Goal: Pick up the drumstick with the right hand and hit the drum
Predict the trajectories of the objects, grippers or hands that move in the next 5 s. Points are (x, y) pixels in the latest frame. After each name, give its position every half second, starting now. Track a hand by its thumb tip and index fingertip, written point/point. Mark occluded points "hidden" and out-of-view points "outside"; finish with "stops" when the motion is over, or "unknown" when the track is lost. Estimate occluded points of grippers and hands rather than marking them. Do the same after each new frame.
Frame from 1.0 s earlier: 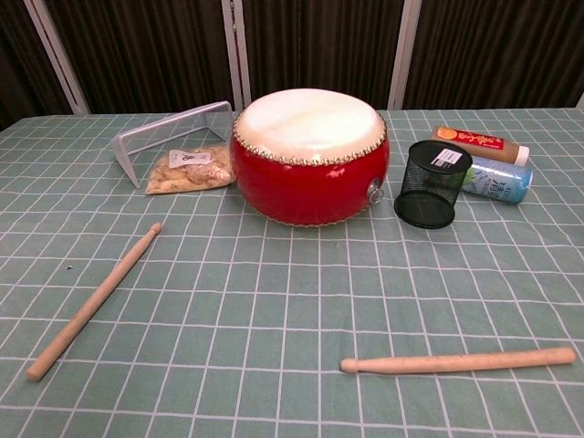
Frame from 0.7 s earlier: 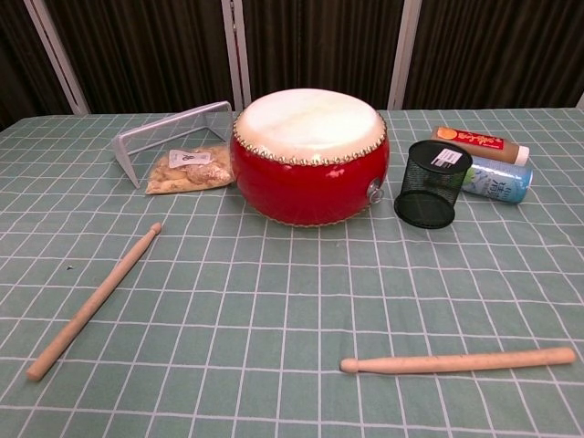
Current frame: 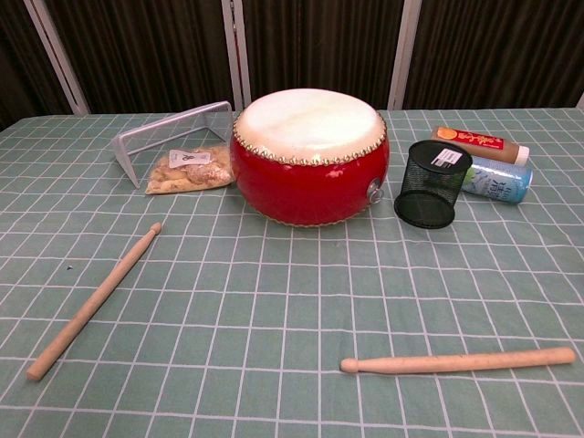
wooden drumstick: (458, 362) (458, 362) (458, 362) (458, 362) (458, 362) (460, 366) (465, 326) (496, 198) (487, 102) (447, 79) (424, 63)
right robot hand: outside outside (581, 358)/(530, 308) (540, 368)/(505, 331) (522, 374)/(499, 346) (512, 370)/(503, 354) (522, 332)/(512, 314) (551, 220)/(547, 201) (538, 124)/(537, 106) (486, 96)/(487, 78) (458, 85)/(462, 66)

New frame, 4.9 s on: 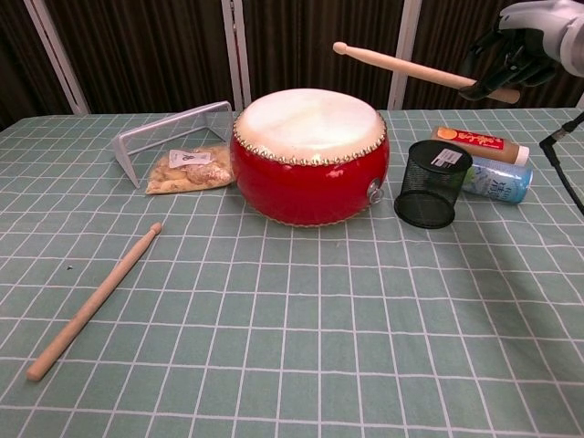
wooden drumstick: (426, 74) (416, 21) (390, 84) (384, 50) (418, 9) (416, 77) (411, 99) (475, 109) (554, 191) (523, 245) (520, 268)
right robot hand: (460, 93)/(464, 75) (452, 51)/(457, 31) (426, 98)/(422, 77) (421, 70)/(422, 48) (446, 44)/(453, 23) (445, 95)/(440, 76) (445, 105)/(440, 85) (494, 95)/(491, 73) outside (559, 264)/(557, 246) (579, 253)/(554, 222)

